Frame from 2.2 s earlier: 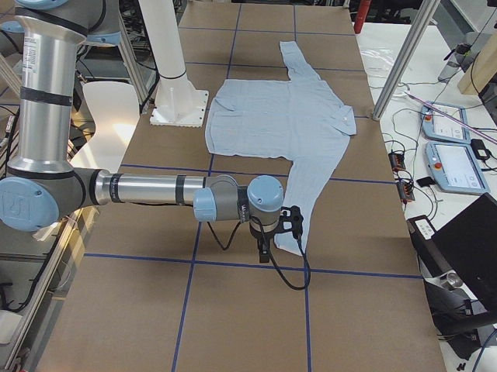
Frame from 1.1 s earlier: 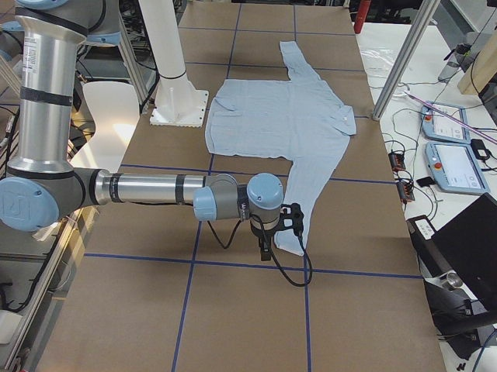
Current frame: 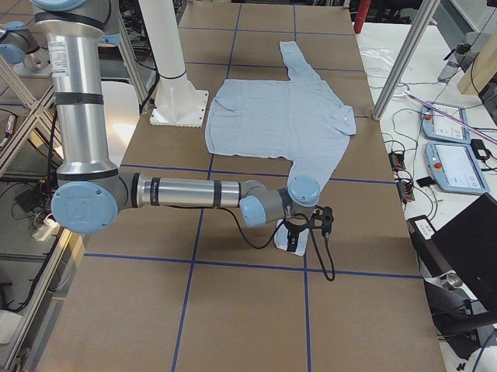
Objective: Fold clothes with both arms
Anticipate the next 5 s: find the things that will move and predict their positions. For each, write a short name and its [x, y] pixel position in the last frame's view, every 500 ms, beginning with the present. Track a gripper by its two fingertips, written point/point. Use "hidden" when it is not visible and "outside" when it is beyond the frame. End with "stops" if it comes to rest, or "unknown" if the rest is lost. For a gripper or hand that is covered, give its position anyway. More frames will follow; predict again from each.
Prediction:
robot's right gripper: [295, 225]/[293, 248] [299, 233]/[298, 253] [300, 236]/[298, 255] [302, 239]/[300, 256] [300, 245]/[299, 254] [300, 248]/[300, 248] [304, 230]/[304, 230] [308, 191]/[308, 191] [313, 141]/[313, 141] [317, 105]/[317, 105] [312, 91]/[312, 91]

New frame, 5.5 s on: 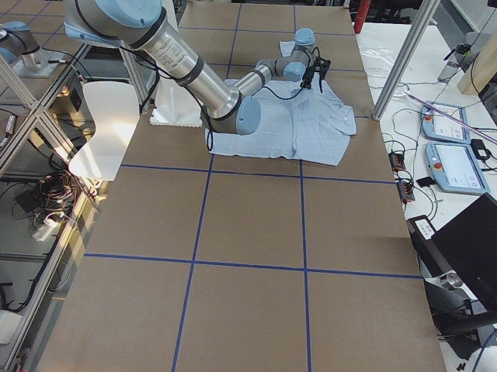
robot's left gripper: outside [286, 6]/[283, 12] [289, 25]/[288, 31] [285, 35]/[285, 40] [282, 39]/[282, 44] [281, 41]/[281, 44] [280, 42]/[280, 42] [284, 42]/[284, 42] [297, 54]/[297, 54] [295, 86]/[295, 86] [290, 104]/[290, 104]
robot's right gripper: [308, 88]/[308, 88] [308, 81]/[303, 90] [309, 73]/[302, 87] [308, 77]/[300, 91] [309, 79]/[300, 93] [310, 80]/[301, 95] [312, 80]/[303, 95] [316, 87]/[306, 102] [312, 118]/[305, 134] [307, 143]/[300, 160] [306, 149]/[299, 166]

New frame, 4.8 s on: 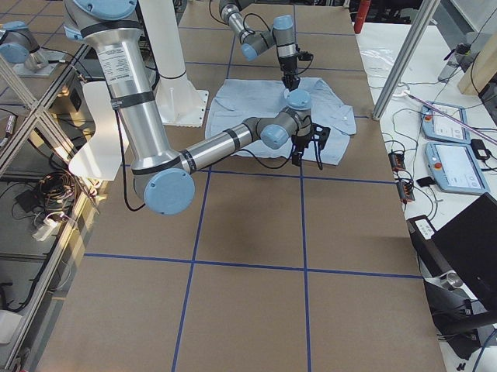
robot's left gripper: [293, 98]/[293, 98] [289, 108]/[289, 108] [284, 102]/[291, 104] [275, 83]/[280, 86] [269, 67]/[269, 71] [268, 61]/[267, 65] [268, 61]/[268, 65] [269, 61]/[268, 65] [269, 61]/[269, 65] [256, 63]/[258, 67] [233, 71]/[236, 78]
robot's right gripper: [306, 148]/[299, 165] [306, 149]/[299, 166] [302, 150]/[294, 167] [270, 143]/[260, 158] [239, 136]/[226, 149] [224, 142]/[211, 153] [223, 144]/[210, 153] [220, 148]/[209, 156] [216, 152]/[213, 154] [212, 147]/[212, 147] [213, 147]/[212, 147]

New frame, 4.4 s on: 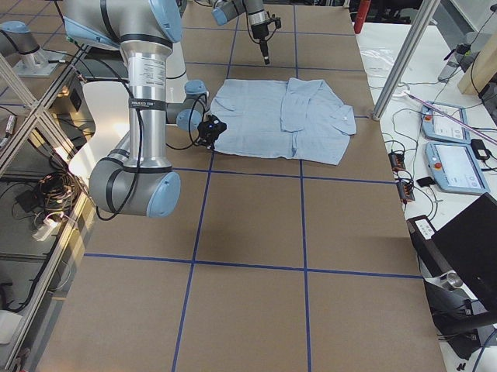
light blue shirt: [282, 120] [282, 120] [282, 120] [282, 120] [282, 120] [282, 120] [282, 120] [280, 118] [280, 117] [286, 118] [294, 119]
robot's left gripper: [263, 62]/[264, 66] [238, 69]/[240, 75] [225, 75]/[228, 82] [223, 78]/[226, 85] [224, 80]/[226, 86] [227, 82]/[228, 84] [227, 82]/[227, 82] [223, 73]/[223, 73] [228, 63]/[228, 63] [249, 58]/[249, 58] [273, 55]/[273, 55]
robot's right gripper: [212, 148]/[212, 148] [212, 146]/[212, 146] [212, 147]/[212, 147] [212, 148]/[212, 148] [212, 148]/[212, 148] [212, 148]/[212, 148] [212, 148]/[212, 148] [210, 146]/[210, 146] [218, 138]/[218, 138] [240, 130]/[240, 130] [264, 127]/[264, 127]

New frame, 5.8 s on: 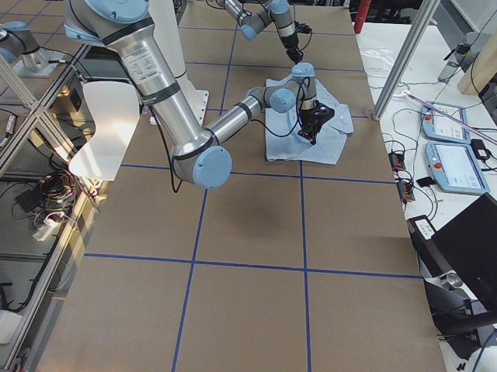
light blue shirt: [306, 120] [307, 120] [308, 121] [309, 121] [309, 121] [309, 121] [309, 121] [309, 121] [309, 121] [303, 123] [278, 130]
robot's left gripper: [299, 69]/[299, 69] [309, 75]/[309, 75] [314, 76]/[314, 76] [317, 78]/[317, 78] [318, 77]/[319, 78] [322, 73]/[324, 74] [322, 70]/[325, 71] [322, 69]/[325, 70] [321, 68]/[324, 69] [321, 67]/[323, 67] [308, 61]/[310, 61]
robot's right gripper: [313, 144]/[313, 144] [326, 148]/[326, 149] [330, 154]/[330, 154] [331, 157]/[331, 157] [333, 154]/[330, 156] [327, 149]/[315, 161] [294, 148]/[281, 160] [285, 148]/[272, 159] [278, 153]/[277, 154] [265, 150]/[265, 151] [217, 140]/[217, 140]

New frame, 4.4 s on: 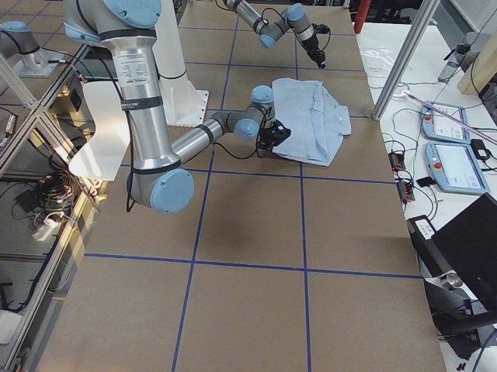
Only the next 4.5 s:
light blue shirt: [308, 122] [284, 128] [260, 135] [236, 142] [235, 142] [235, 142] [235, 142] [235, 142] [240, 139] [255, 129]
robot's left gripper: [321, 67]/[324, 68] [311, 62]/[314, 63] [289, 62]/[292, 62] [269, 72]/[271, 73] [252, 84]/[257, 88] [251, 91]/[256, 96] [252, 95]/[257, 100] [251, 97]/[255, 102] [256, 99]/[256, 99] [286, 87]/[286, 87]
robot's right gripper: [271, 151]/[271, 151] [230, 145]/[230, 145] [182, 134]/[182, 134] [181, 130]/[172, 135] [246, 123]/[230, 134] [281, 128]/[267, 142] [285, 131]/[271, 145] stops

